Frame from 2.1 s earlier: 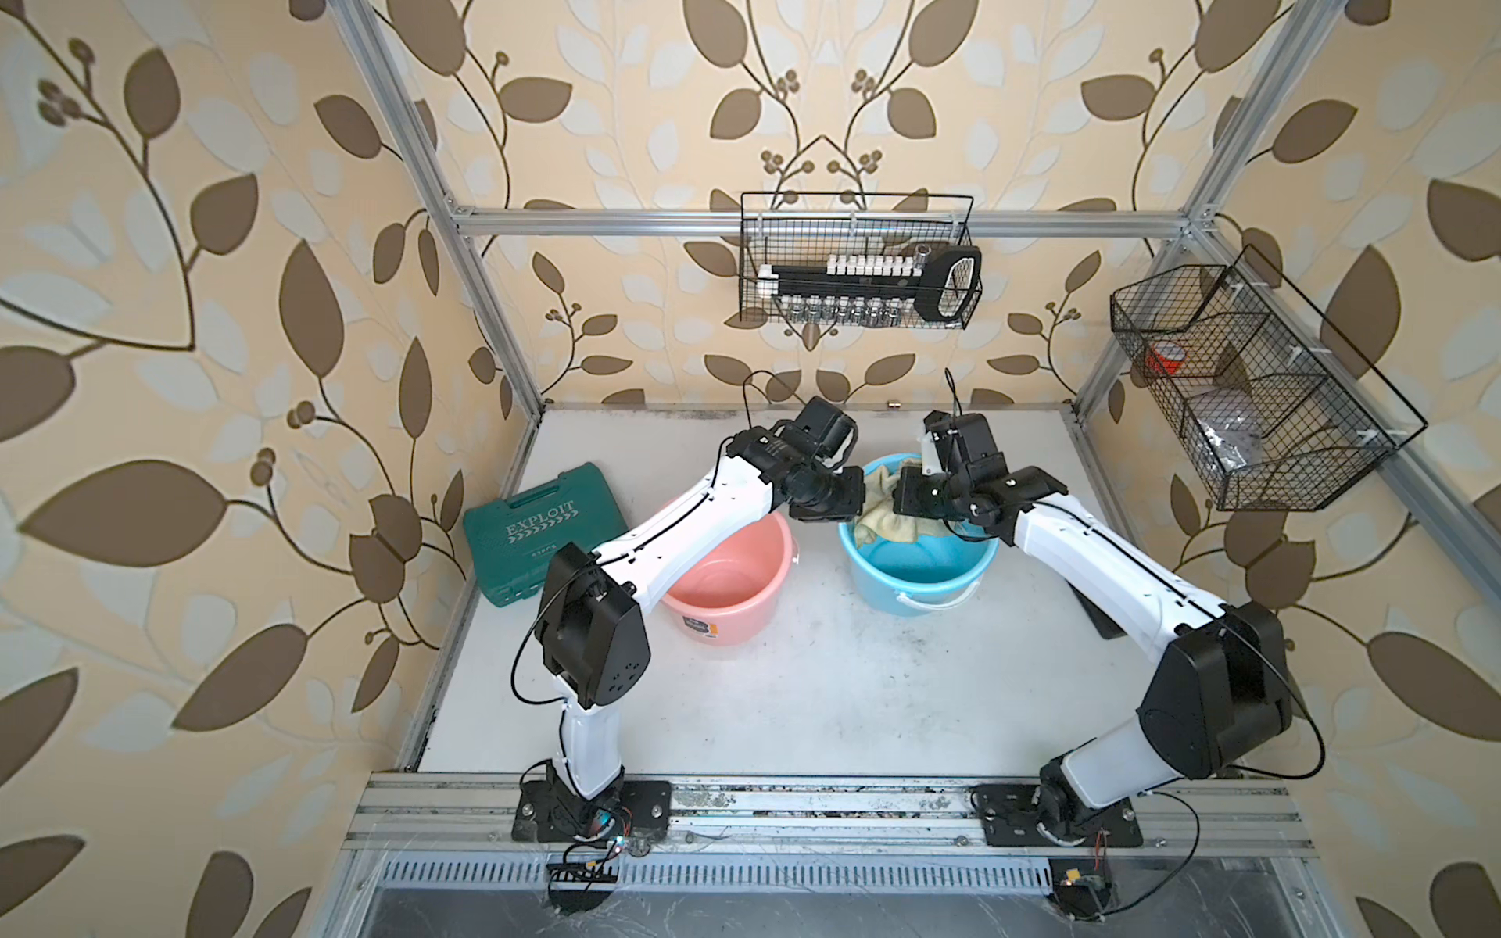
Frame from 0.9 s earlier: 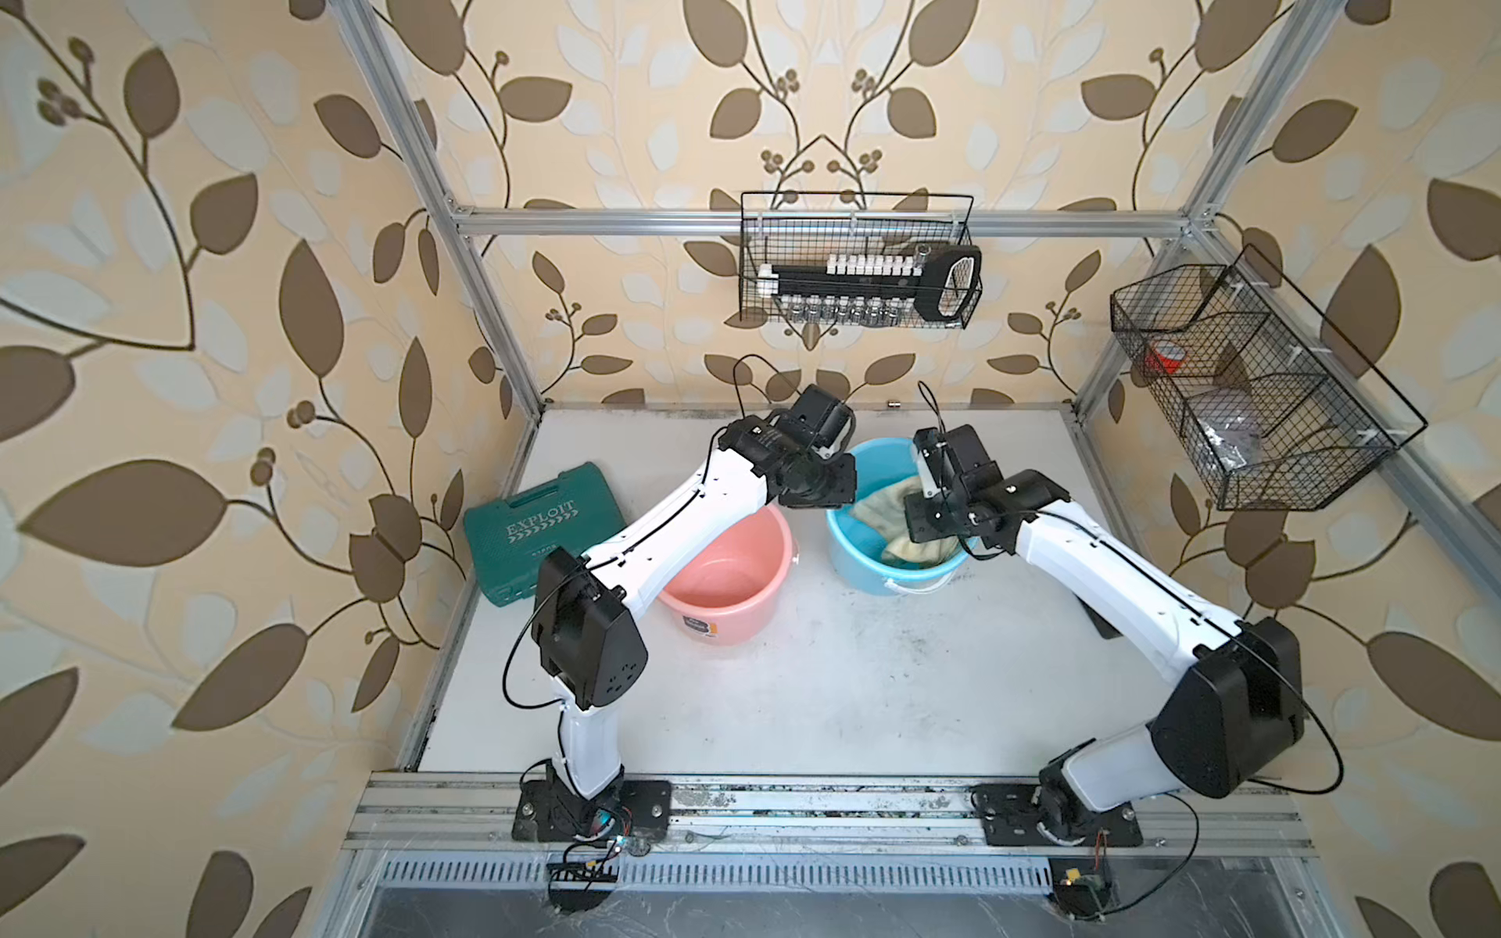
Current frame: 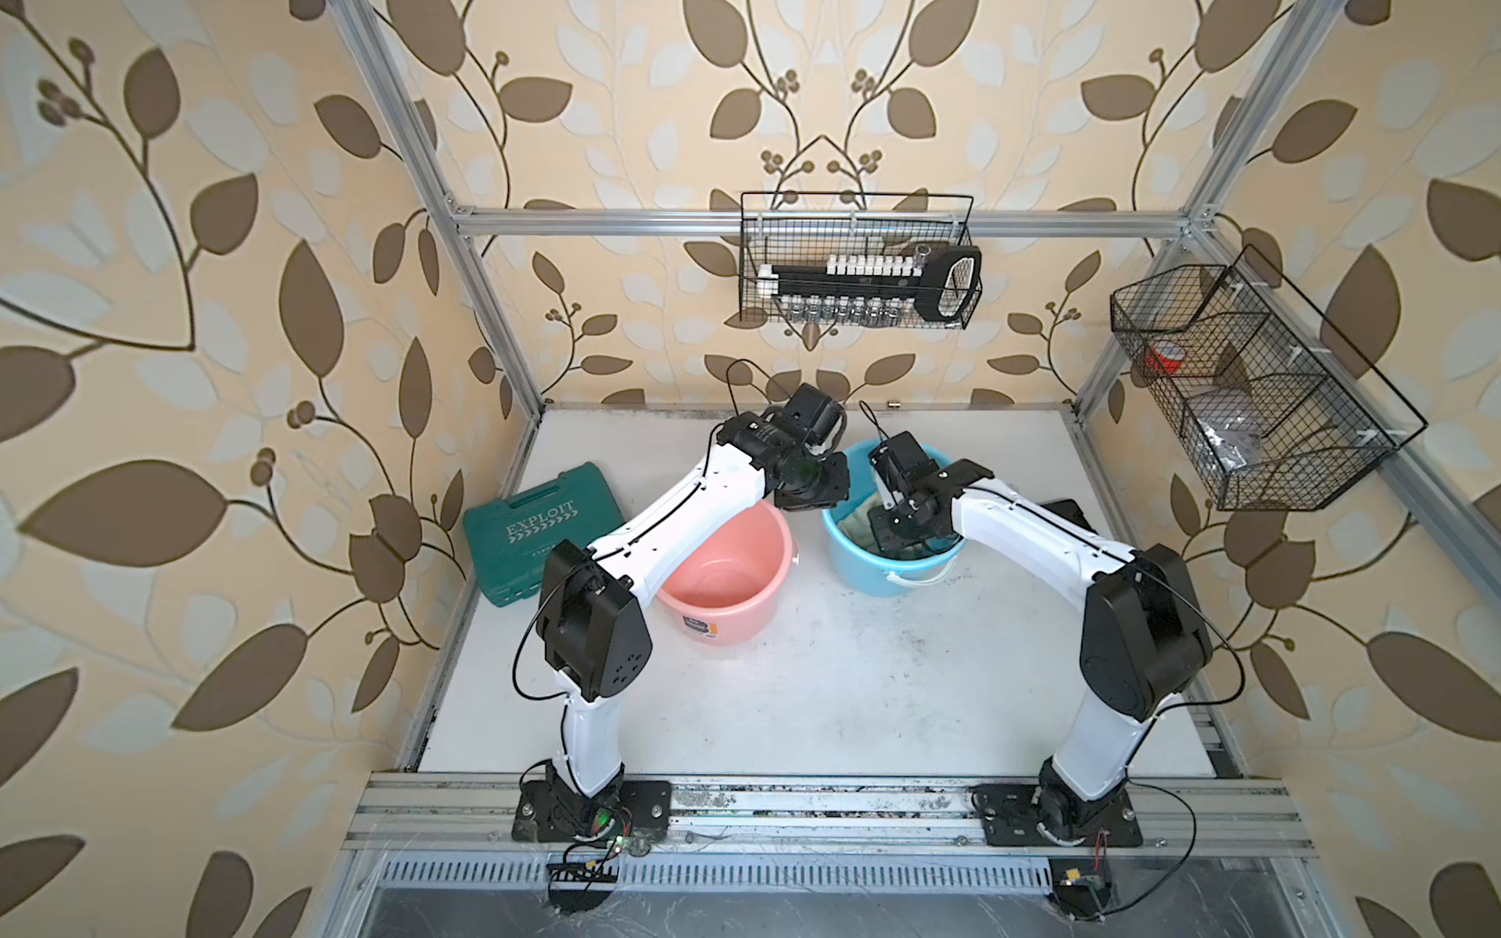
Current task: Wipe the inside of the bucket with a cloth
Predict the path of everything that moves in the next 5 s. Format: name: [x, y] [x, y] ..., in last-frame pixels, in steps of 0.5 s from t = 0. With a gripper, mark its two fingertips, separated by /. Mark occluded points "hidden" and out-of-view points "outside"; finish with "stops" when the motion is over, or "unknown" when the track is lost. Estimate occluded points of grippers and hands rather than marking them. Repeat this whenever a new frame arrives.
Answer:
pale yellow cloth: [882, 530] [877, 532] [869, 541] [863, 553] [879, 551] hidden hidden [842, 537] [849, 504] [870, 538] [886, 542]
robot's left gripper: [833, 498]/[838, 498] [822, 506]/[828, 505] [811, 515]/[817, 513] [823, 529]/[828, 529] [823, 525]/[829, 524] [819, 511]/[825, 510] [815, 511]/[820, 510] [808, 510]/[813, 510] [818, 519]/[824, 518] stops
robot's right gripper: [891, 534]/[893, 533] [876, 551]/[879, 550] [823, 566]/[825, 566] [859, 552]/[862, 551] [904, 559]/[906, 557] [896, 563]/[899, 561] [842, 577]/[845, 577] [817, 583]/[819, 584] [842, 515]/[843, 515] [886, 542]/[889, 542] [907, 553]/[909, 552]

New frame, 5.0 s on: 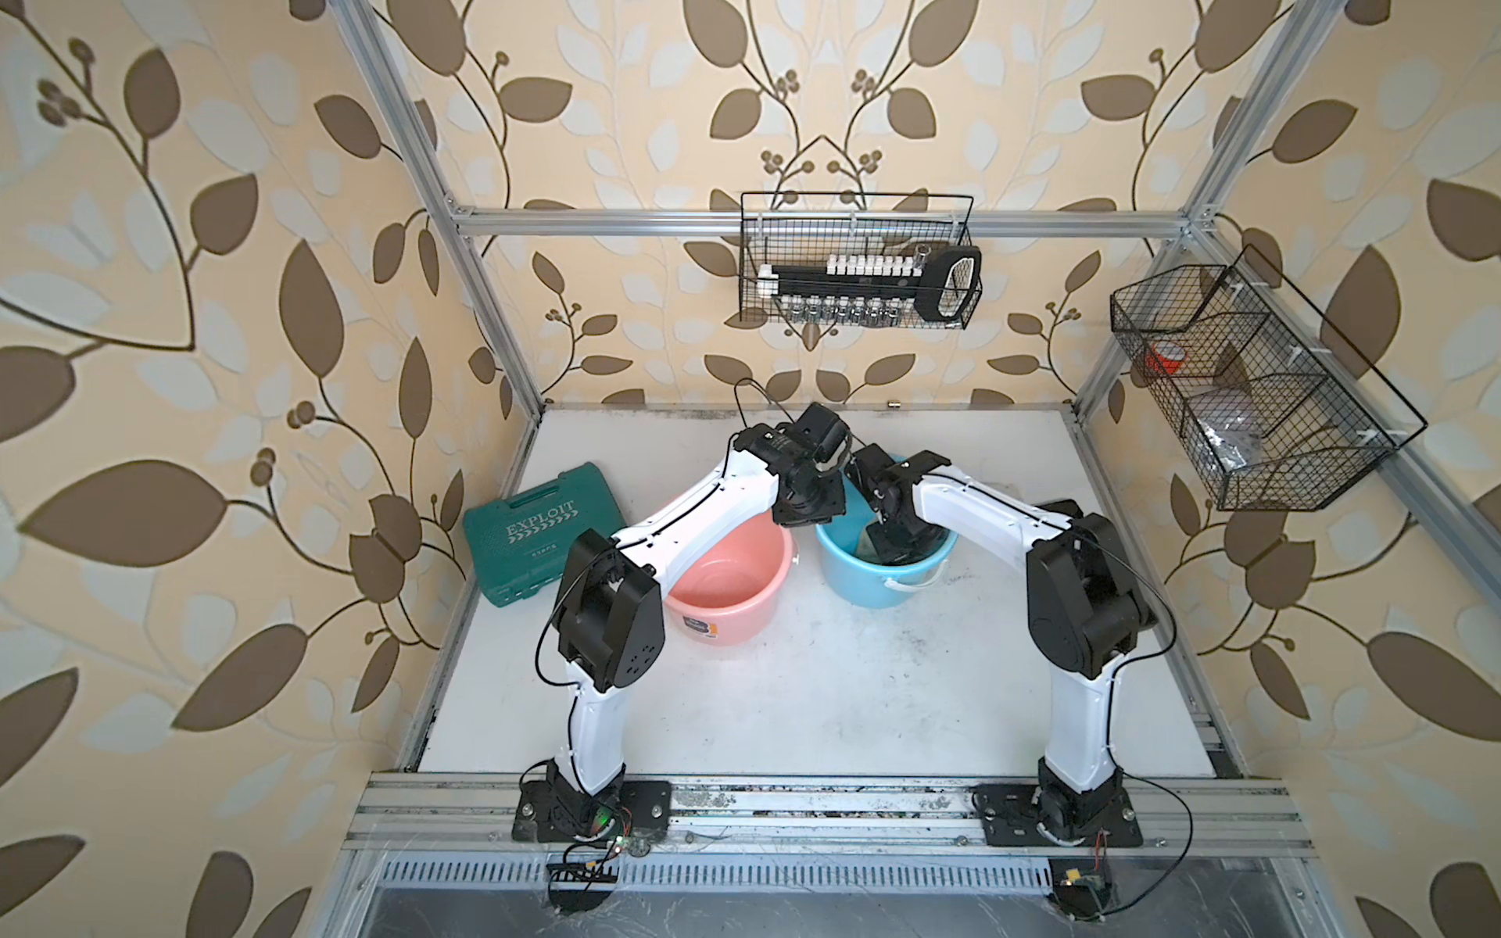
pale yellow cloth: [886, 542] hidden hidden [861, 530] [861, 530] [849, 531] [840, 532] [871, 537] [915, 537] [884, 511] [873, 511]
robot's right gripper: [907, 553]/[909, 552] [891, 574]/[893, 573] [835, 575]/[837, 575] [847, 524]/[849, 524] [892, 504]/[895, 505] [846, 494]/[849, 494] [822, 524]/[824, 524] [866, 559]/[869, 559] [928, 547]/[931, 546] [888, 495]/[891, 495] [875, 492]/[878, 492]

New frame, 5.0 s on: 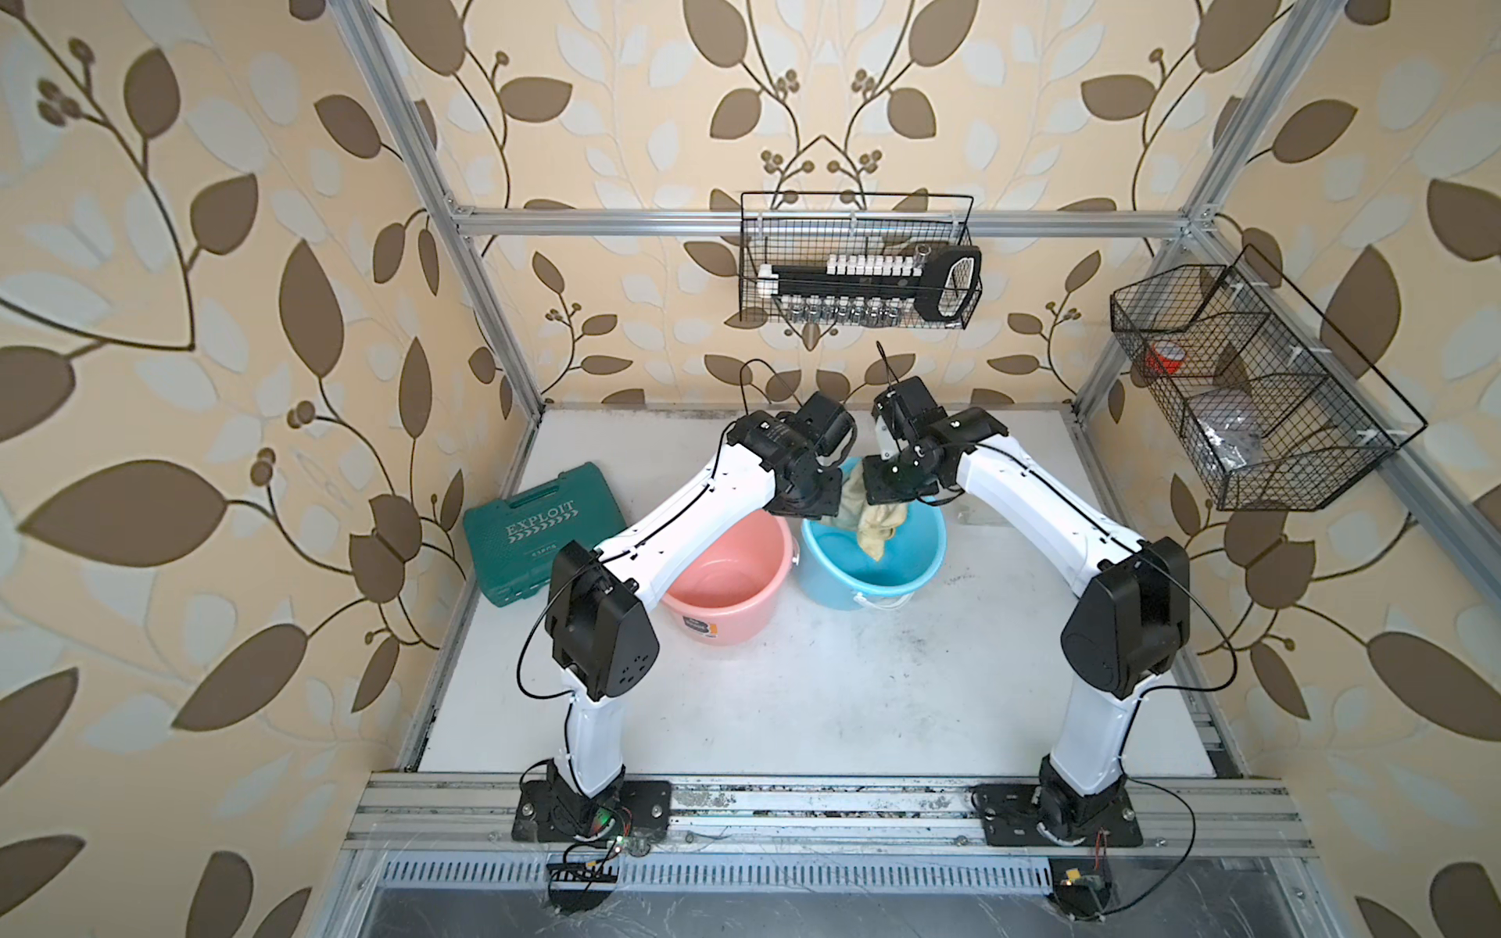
blue bucket: [873, 532] [874, 517] [873, 525] [864, 495] [870, 511] [891, 532] [889, 542] [889, 539] [882, 531] stops
pale yellow cloth: [873, 511] [900, 525] [892, 556] [947, 597] [949, 535] [889, 525] [863, 546] [861, 546] hidden hidden [894, 542]
robot's left gripper: [809, 506]/[815, 506] [811, 485]/[817, 486] [812, 493]/[817, 494] [805, 464]/[811, 465] [812, 487]/[818, 488] [828, 506]/[833, 506] stops
robot's right gripper: [875, 492]/[878, 492] [930, 519]/[933, 518] [901, 576]/[904, 575] [993, 619]/[996, 619] [958, 516]/[962, 516] [893, 517]/[896, 517] [855, 535]/[858, 534] [860, 568]/[862, 567] [842, 581]/[845, 580] [855, 580]/[858, 580] [901, 560]/[903, 559]

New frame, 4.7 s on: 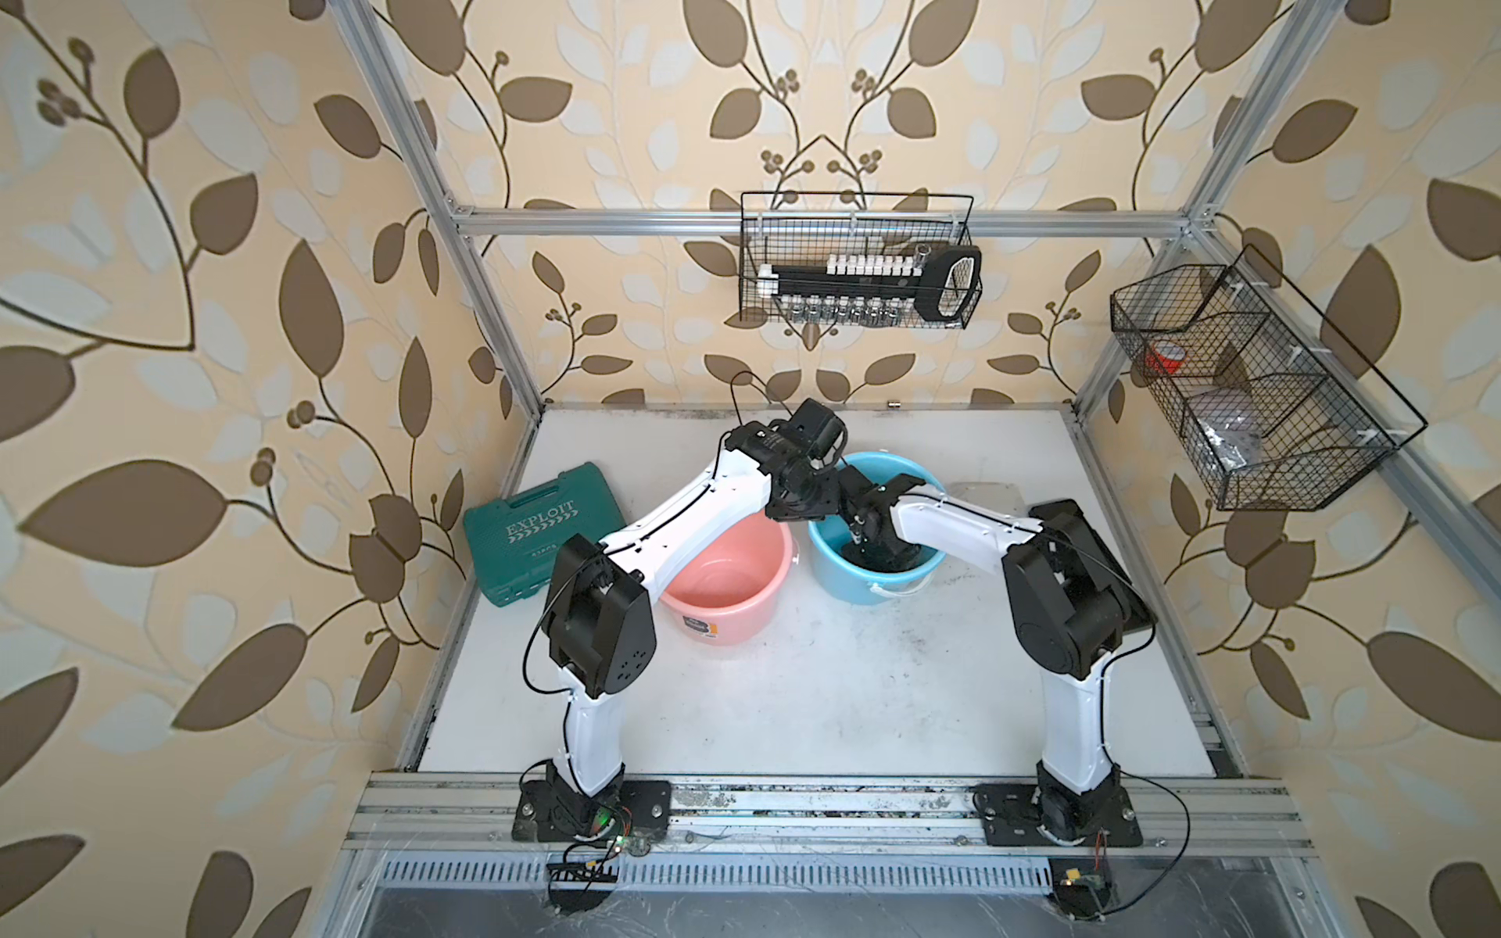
pale yellow cloth: hidden [894, 542] [889, 546] [870, 535] [875, 536] [879, 537] [851, 546] [869, 544] [889, 542] hidden hidden
robot's right gripper: [876, 573]/[878, 572] [905, 549]/[908, 548] [893, 570]/[895, 569] [851, 571]/[853, 571] [883, 548]/[886, 547] [855, 543]/[858, 543] [821, 566]/[823, 566] [894, 571]/[896, 570] [887, 547]/[890, 546] [838, 547]/[841, 547] [817, 565]/[819, 565]

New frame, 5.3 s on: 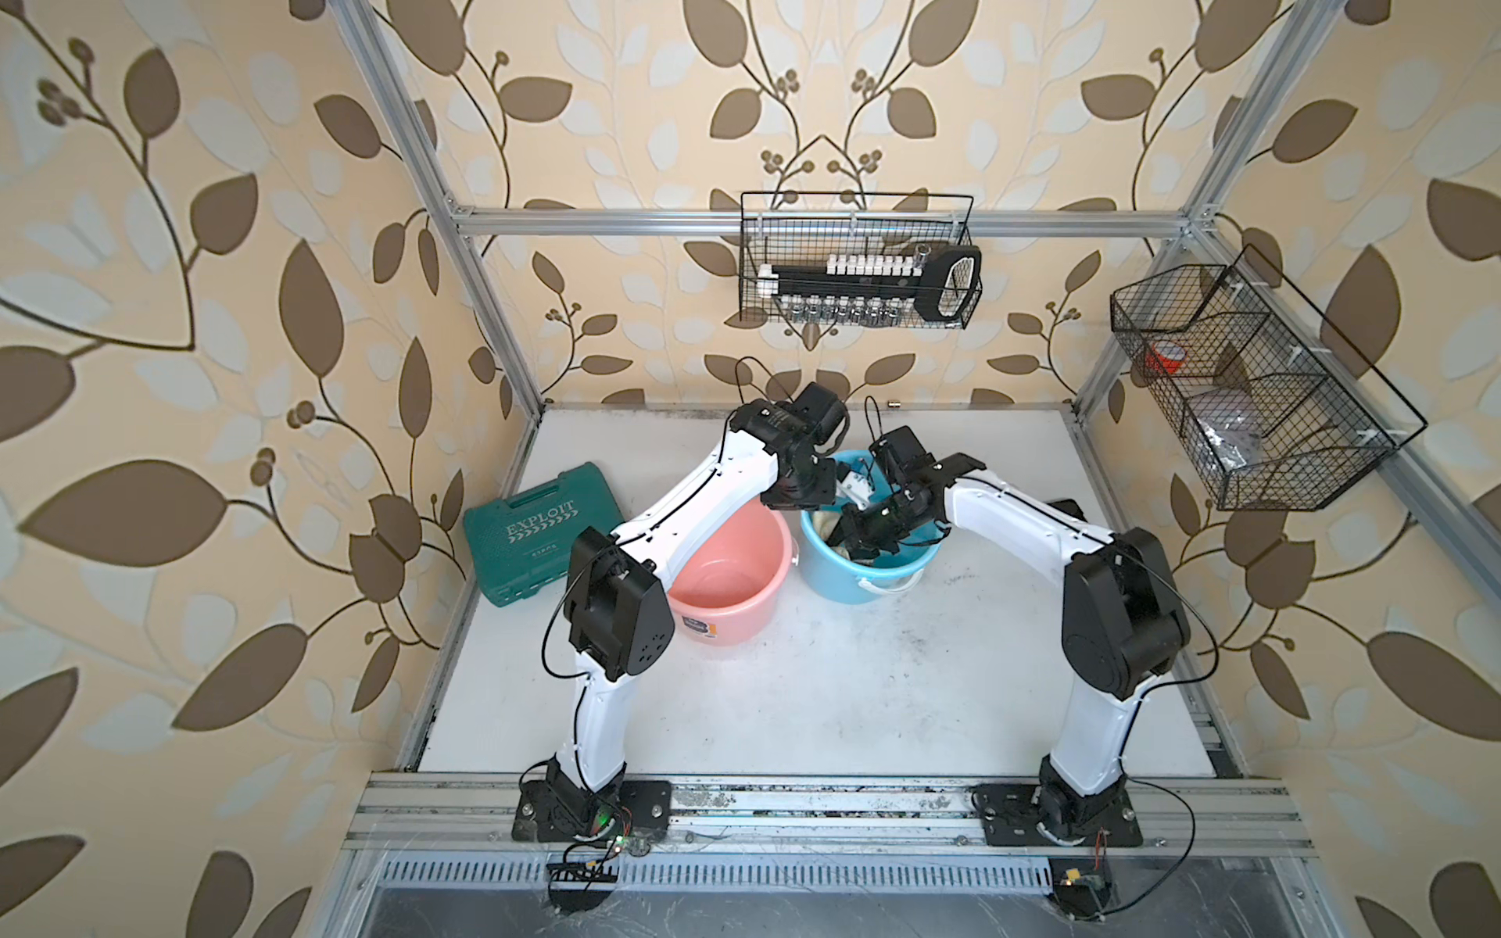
blue bucket: [868, 525] [892, 534] [902, 528] [889, 504] stops
pink bucket: [718, 565] [718, 565] [718, 565] [718, 565] [718, 565] [718, 565] [718, 565] [718, 565] [718, 565] [734, 551] [748, 530]
pale yellow cloth: [849, 535] [890, 548] [949, 540] [1055, 540] [986, 520] [917, 500] [814, 516] [795, 518] [799, 520] stops
robot's left gripper: [807, 503]/[812, 503] [829, 500]/[834, 501] [843, 497]/[848, 497] [825, 480]/[830, 480] [813, 480]/[838, 477] [773, 450]/[833, 439] [619, 485]/[684, 464] [644, 500]/[704, 496] [663, 506]/[705, 508] [674, 508]/[696, 509] [681, 513]/[690, 514]
robot's right gripper: [821, 558]/[822, 558] [896, 578]/[898, 577] [965, 548]/[968, 547] [1052, 535]/[1056, 535] [995, 520]/[998, 520] [936, 496]/[938, 495] [827, 513]/[830, 512] [803, 519]/[805, 518] [810, 522]/[812, 521] stops

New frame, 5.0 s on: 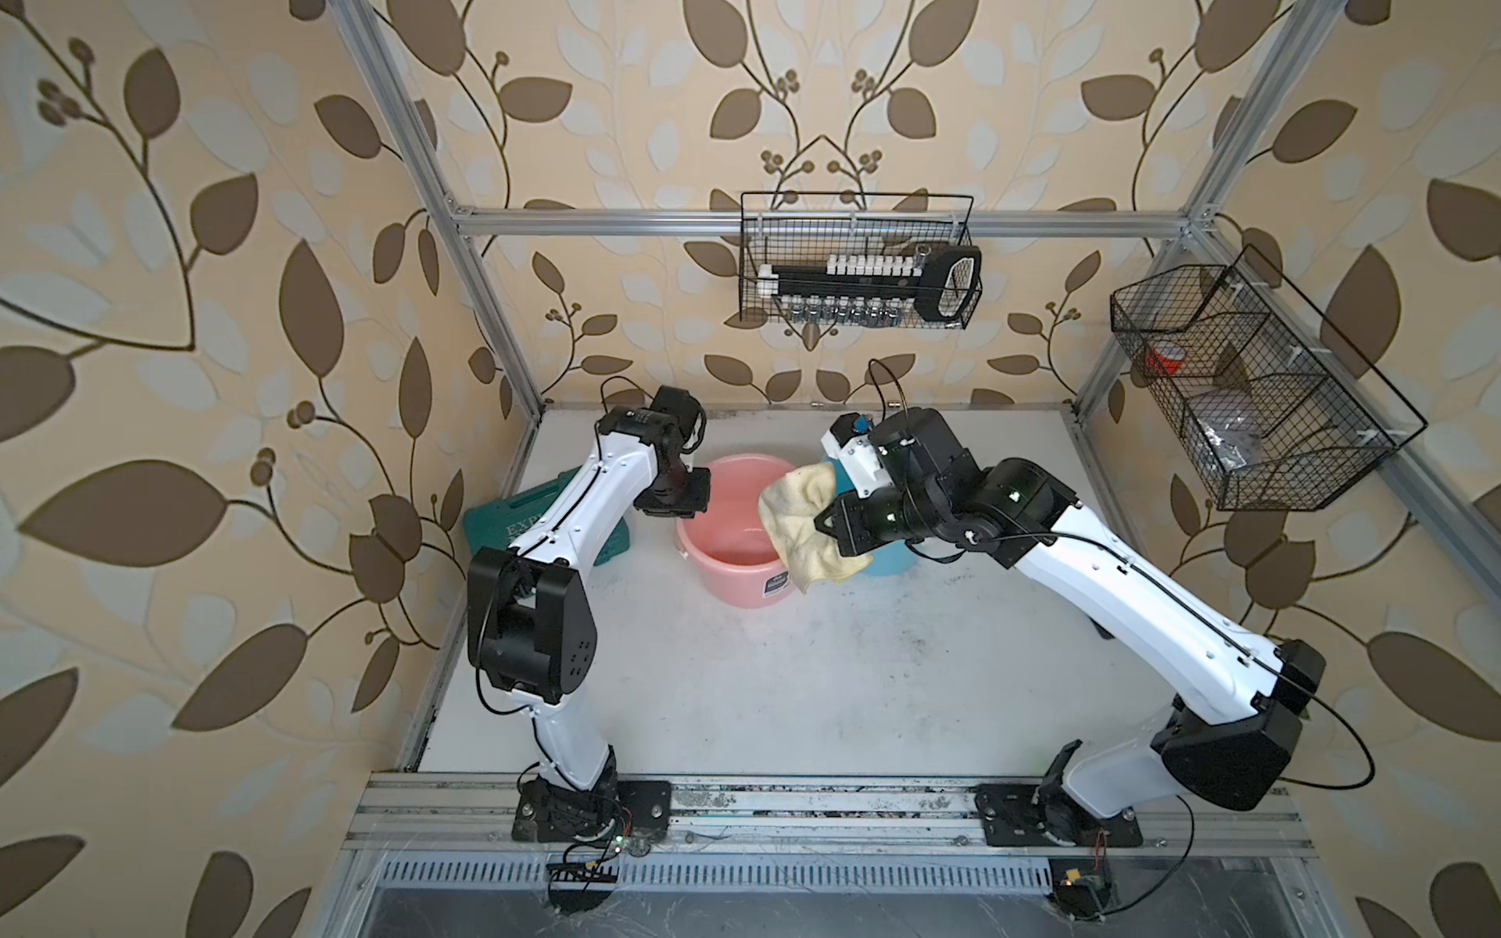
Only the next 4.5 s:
pale yellow cloth: [809, 523] [783, 467] [762, 495] [734, 492] [754, 479] [773, 466] [743, 476] [756, 517] [760, 533] [760, 539]
robot's right gripper: [819, 524]/[822, 523] [790, 466]/[793, 465] [770, 494]/[773, 494] [736, 483]/[739, 483] [752, 490]/[754, 490] [810, 472]/[813, 472] [748, 473]/[751, 473] [759, 534]/[762, 534] [772, 534]/[775, 533] [761, 543]/[763, 542]

